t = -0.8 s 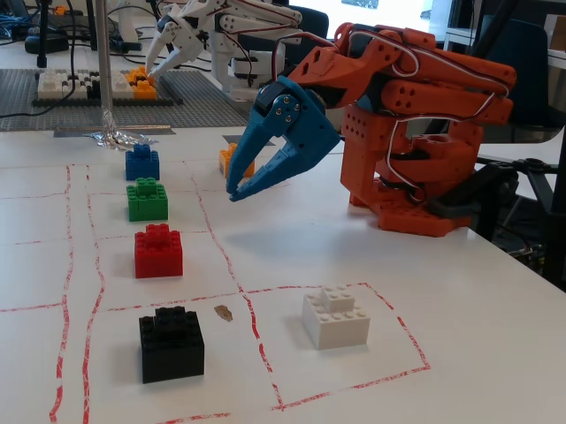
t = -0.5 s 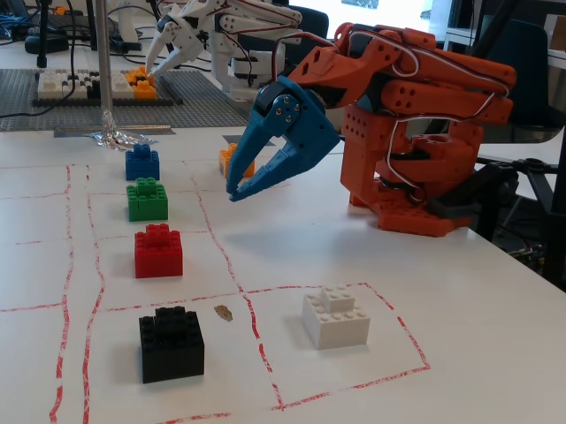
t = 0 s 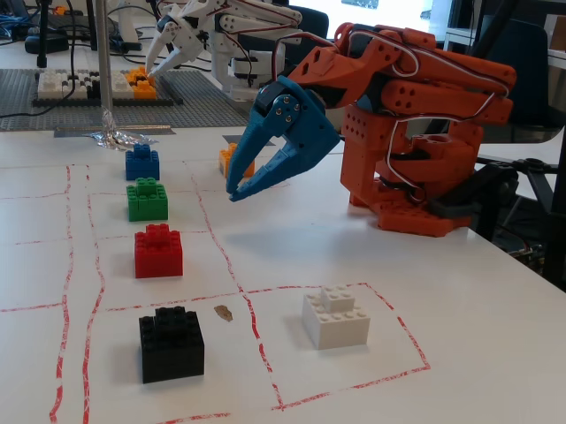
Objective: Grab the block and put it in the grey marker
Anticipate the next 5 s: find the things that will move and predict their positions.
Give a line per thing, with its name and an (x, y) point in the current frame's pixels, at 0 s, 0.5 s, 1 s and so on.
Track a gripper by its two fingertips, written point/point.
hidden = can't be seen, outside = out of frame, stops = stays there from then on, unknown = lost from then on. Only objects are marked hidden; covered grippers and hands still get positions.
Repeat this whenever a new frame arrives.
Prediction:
white lego block: (336, 318) (336, 318) (336, 318) (336, 318) (336, 318) (336, 318) (336, 318) (334, 316) (331, 311) (317, 264) (296, 191)
blue gripper: (230, 193)/(232, 200) (230, 193)/(232, 200) (253, 168)/(255, 170) (284, 163)/(286, 161) (338, 236)/(334, 224) (365, 298)/(335, 255) (361, 333)/(330, 286) (353, 344)/(328, 305) (346, 340)/(328, 309) (327, 292)/(317, 267) (296, 215)/(298, 197)

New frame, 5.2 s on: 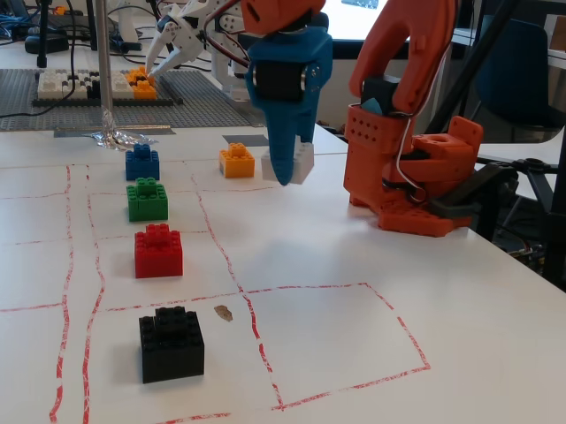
white lego block: (287, 162) (269, 137) (251, 112) (244, 108) (245, 117) (246, 125) stops
blue gripper: (284, 184)/(291, 169) (260, 154)/(277, 143) (235, 124)/(263, 117) (226, 117)/(260, 113) (226, 126)/(264, 123) (226, 134)/(268, 134) (240, 110)/(274, 110) (249, 102)/(268, 102) (245, 126)/(253, 128) (225, 170)/(230, 178) (227, 201)/(230, 208)

